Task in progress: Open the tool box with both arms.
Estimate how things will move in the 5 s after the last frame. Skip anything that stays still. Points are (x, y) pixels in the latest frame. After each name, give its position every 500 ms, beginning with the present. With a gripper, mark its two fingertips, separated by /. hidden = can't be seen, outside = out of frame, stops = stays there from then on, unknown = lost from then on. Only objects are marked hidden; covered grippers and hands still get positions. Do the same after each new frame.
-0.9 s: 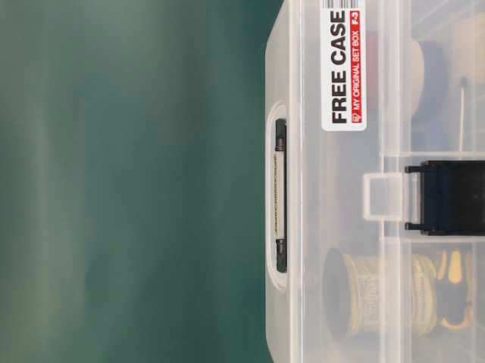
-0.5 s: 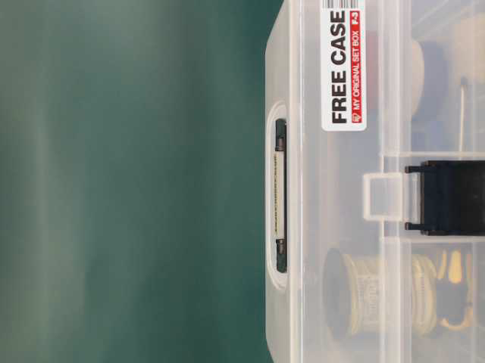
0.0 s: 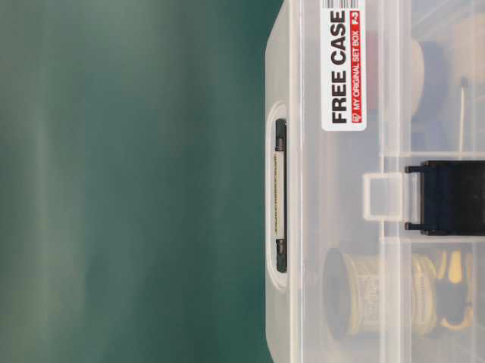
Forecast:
translucent toolbox lid: (323, 195) (323, 194) (323, 191) (316, 190) (266, 190) (253, 189) (241, 188) (235, 188) (244, 190) (258, 191) (263, 191)
left gripper: outside outside outside outside outside outside outside outside (225, 336)/(235, 337) (242, 328)/(252, 330) (251, 347)/(258, 349)
right gripper: outside outside outside outside outside outside outside (214, 26)/(221, 24) (229, 42)/(236, 39) (247, 45)/(255, 41) (244, 25)/(251, 21)

